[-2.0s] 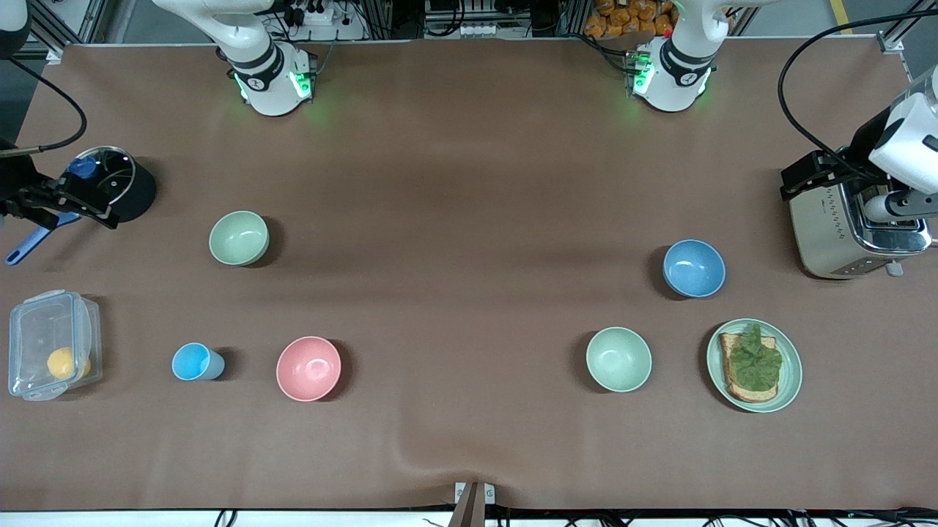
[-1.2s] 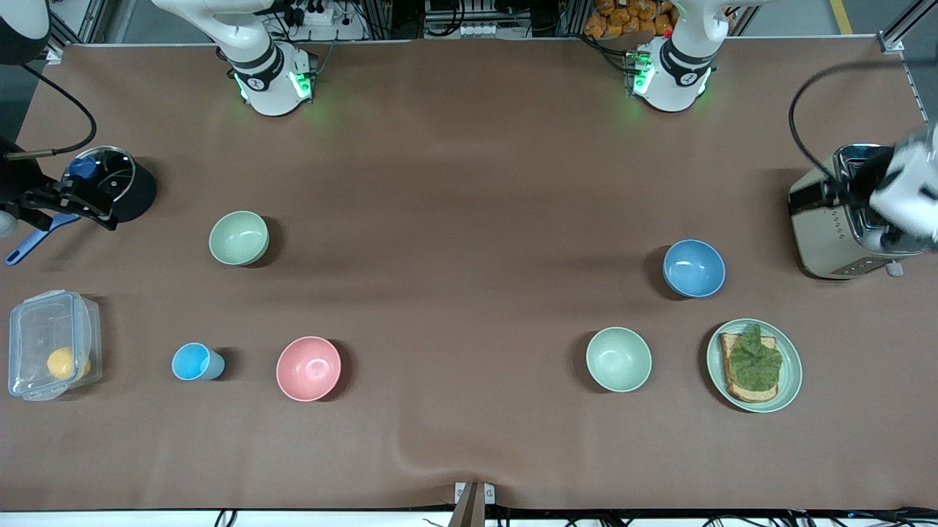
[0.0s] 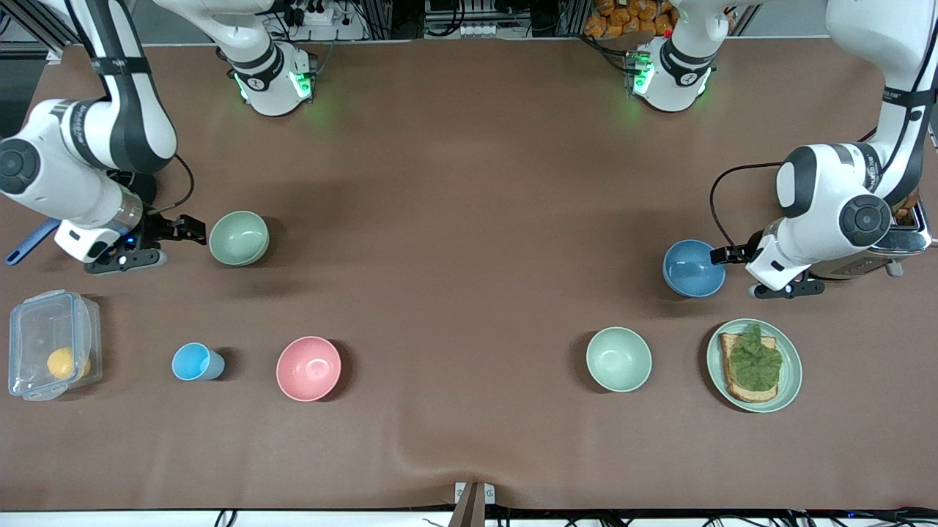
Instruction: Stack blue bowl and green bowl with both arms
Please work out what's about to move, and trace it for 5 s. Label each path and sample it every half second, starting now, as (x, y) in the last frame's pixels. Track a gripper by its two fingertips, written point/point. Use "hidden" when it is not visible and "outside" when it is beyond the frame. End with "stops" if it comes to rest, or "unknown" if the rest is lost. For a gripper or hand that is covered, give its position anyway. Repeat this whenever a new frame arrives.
green bowl: (239, 237) (239, 237) (240, 237) (251, 238) (287, 239) (348, 234) (426, 226) (461, 227) (470, 229) stops
blue bowl: (693, 268) (693, 268) (694, 268) (696, 268) (698, 272) (700, 276) (706, 277) (680, 274) (641, 265) (605, 258) (563, 248)
robot's left gripper: (716, 261)/(754, 257) (714, 263)/(741, 260) (720, 265)/(741, 262) (718, 267)/(738, 265) (722, 269)/(724, 269) (725, 279)/(727, 279) (737, 275)/(739, 275) (711, 273)/(713, 273) (670, 266)/(672, 266) (646, 262)/(649, 262) (593, 246)/(595, 246)
robot's right gripper: (159, 249)/(202, 241) (180, 250)/(218, 241) (193, 251)/(217, 245) (219, 248)/(221, 247) (261, 240)/(262, 240) (328, 228)/(329, 229) (406, 214)/(408, 215) (442, 215)/(443, 216) (448, 217)/(451, 218) (432, 207)/(455, 226) (403, 209)/(424, 239)

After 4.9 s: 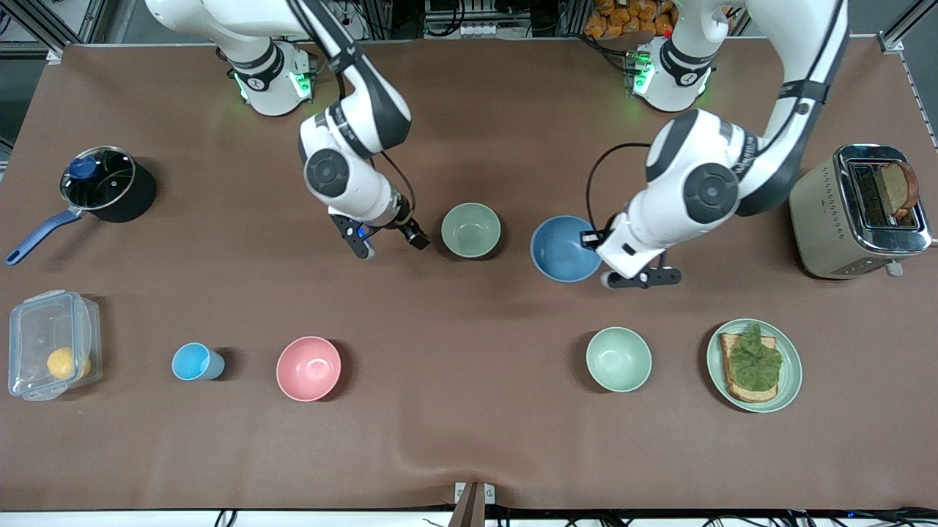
blue bowl: (566, 249) (548, 244) (520, 235) (502, 232) (484, 228) (469, 226) stops
robot's left gripper: (598, 248)/(600, 248) (576, 241)/(578, 241) (546, 230)/(548, 230) (523, 218)/(525, 218) (499, 217)/(501, 216) (494, 220)/(496, 219) (493, 224)/(497, 223) (477, 229)/(506, 221) (570, 247)/(612, 228) (669, 254)/(718, 236) (743, 236)/(799, 224)
robot's right gripper: (402, 209)/(425, 238) (407, 217)/(421, 250) (428, 223)/(438, 256) (428, 224)/(437, 257) (428, 224)/(437, 257) (428, 223)/(437, 257) (428, 223)/(437, 256) (416, 216)/(428, 249) (339, 210)/(358, 244) (262, 199)/(289, 232) (192, 205)/(228, 234)

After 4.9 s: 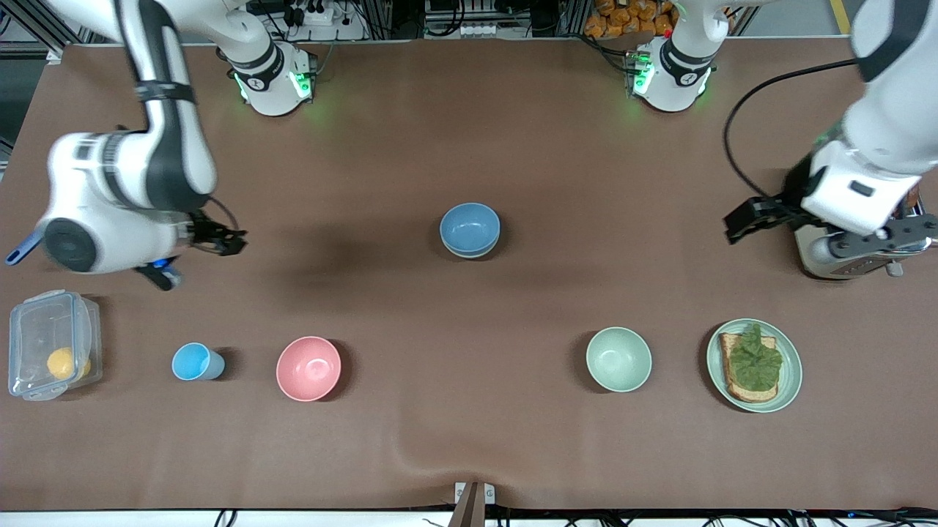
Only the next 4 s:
robot's left gripper: (732, 239)/(787, 226) (792, 209)/(851, 200) (802, 199)/(863, 194) (808, 188)/(871, 183) (800, 171)/(863, 168) (787, 171)/(850, 169) (785, 177)/(848, 176) (795, 183)/(861, 180) (794, 183)/(860, 180)
robot's right gripper: (208, 202)/(243, 233) (103, 219)/(145, 242) (49, 206)/(97, 220) (31, 184)/(86, 191) (43, 187)/(99, 193) (50, 190)/(106, 195) stops

